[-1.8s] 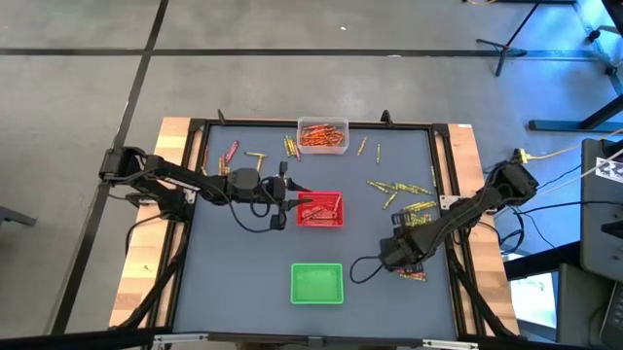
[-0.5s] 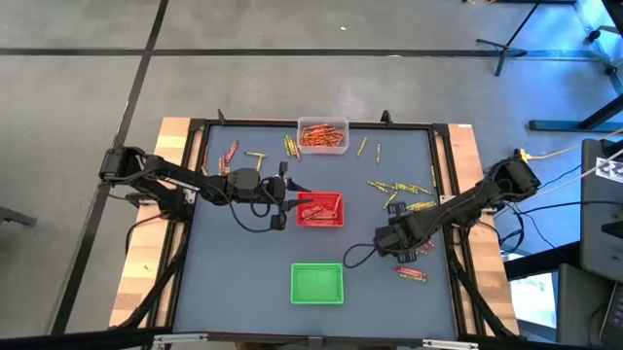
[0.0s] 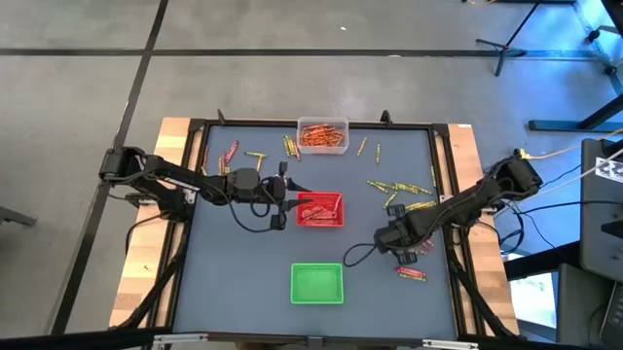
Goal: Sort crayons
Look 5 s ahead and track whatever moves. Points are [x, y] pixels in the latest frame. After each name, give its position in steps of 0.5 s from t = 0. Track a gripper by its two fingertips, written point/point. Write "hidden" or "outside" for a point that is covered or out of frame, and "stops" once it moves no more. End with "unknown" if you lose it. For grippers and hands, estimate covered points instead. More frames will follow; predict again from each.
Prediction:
robot's left gripper: [313, 193]/[313, 200] [313, 193]/[313, 200] [313, 193]/[313, 200] [306, 189]/[306, 196] [291, 189]/[291, 196] stops
robot's right gripper: [394, 239]/[393, 232] [391, 234]/[391, 233] [379, 219]/[379, 218] [333, 190]/[333, 188] [317, 200]/[317, 199] [317, 206]/[318, 199] [364, 224]/[365, 214] [397, 239]/[402, 233] [398, 242]/[404, 238] [396, 241]/[400, 238] [391, 236]/[392, 235]

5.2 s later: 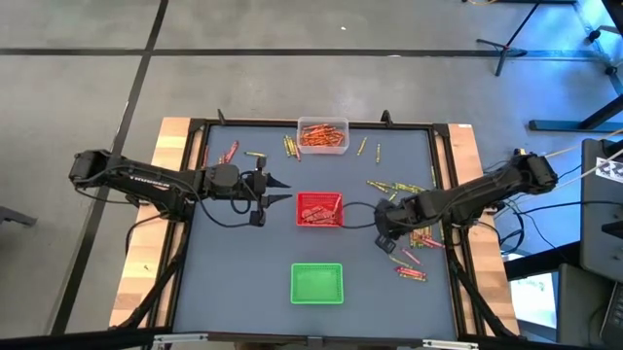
robot's right gripper: [384, 231]/[385, 230] [358, 207]/[358, 206] [329, 204]/[330, 202] [325, 207]/[325, 205] [330, 215]/[331, 206] [371, 221]/[373, 210] [399, 224]/[403, 215] [403, 228]/[407, 220] [403, 226]/[404, 224] [376, 218]/[377, 217] [337, 210]/[337, 208]

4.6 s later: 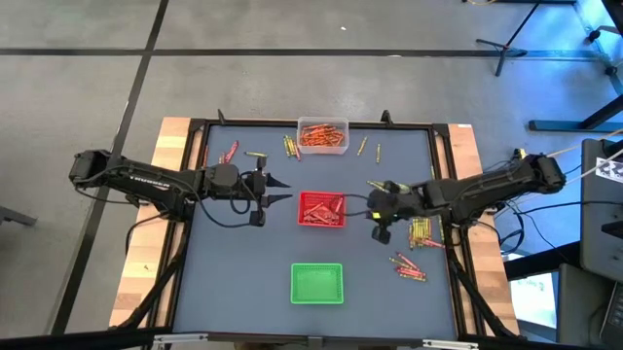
robot's right gripper: [366, 216]/[367, 215] [331, 209]/[332, 207] [317, 213]/[317, 211] [317, 217]/[318, 212] [348, 221]/[348, 213] [391, 244]/[392, 236] [400, 261]/[403, 254] [399, 259]/[402, 253] [400, 256]/[402, 252] [390, 253]/[390, 252] [352, 218]/[352, 216]

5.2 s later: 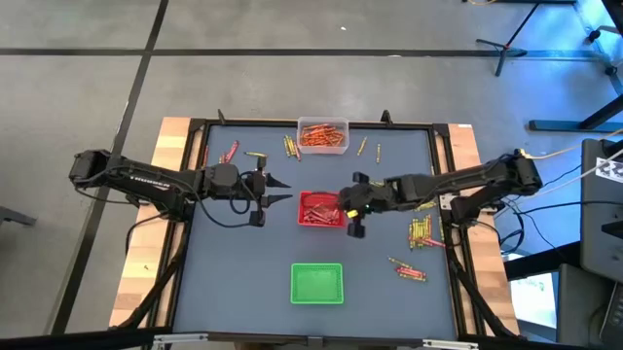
robot's right gripper: [338, 208]/[338, 207] [322, 206]/[322, 205] [321, 210]/[322, 206] [351, 221]/[352, 212] [392, 236]/[395, 227] [414, 243]/[417, 234] [412, 244]/[415, 236] [413, 241]/[414, 239] [401, 241]/[401, 240] [364, 218]/[364, 217] [334, 208]/[334, 207]

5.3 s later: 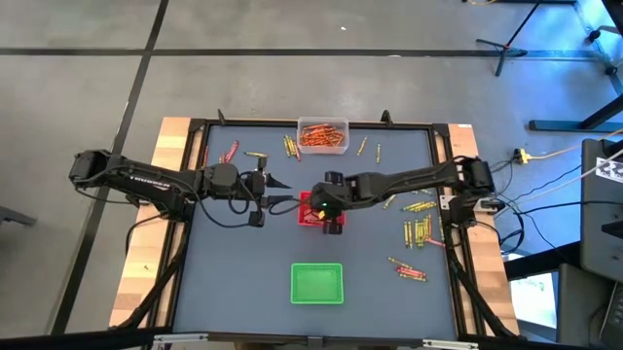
robot's right gripper: [321, 208]/[321, 205] [318, 214]/[318, 206] [346, 222]/[346, 211] [389, 227]/[392, 216] [422, 238]/[425, 229] [423, 238]/[427, 229] [423, 242]/[426, 233] [421, 240]/[423, 231] [422, 236]/[422, 236] [409, 236]/[409, 235] [375, 212]/[376, 211]

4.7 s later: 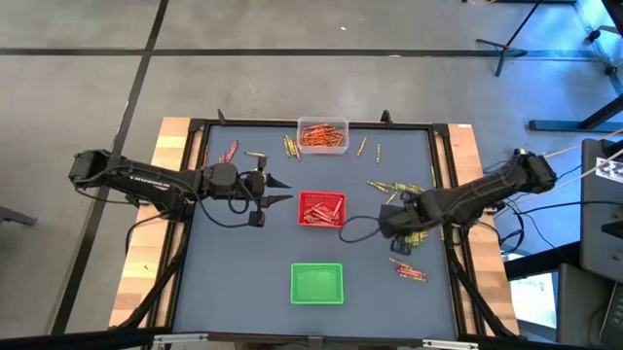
robot's right gripper: [395, 226]/[395, 225] [363, 207]/[363, 206] [322, 203]/[322, 202] [319, 208]/[319, 206] [342, 218]/[342, 208] [372, 243]/[372, 232] [390, 257]/[392, 247] [397, 284]/[398, 274] [399, 279]/[400, 269] [398, 276]/[399, 267] [399, 270]/[400, 267]

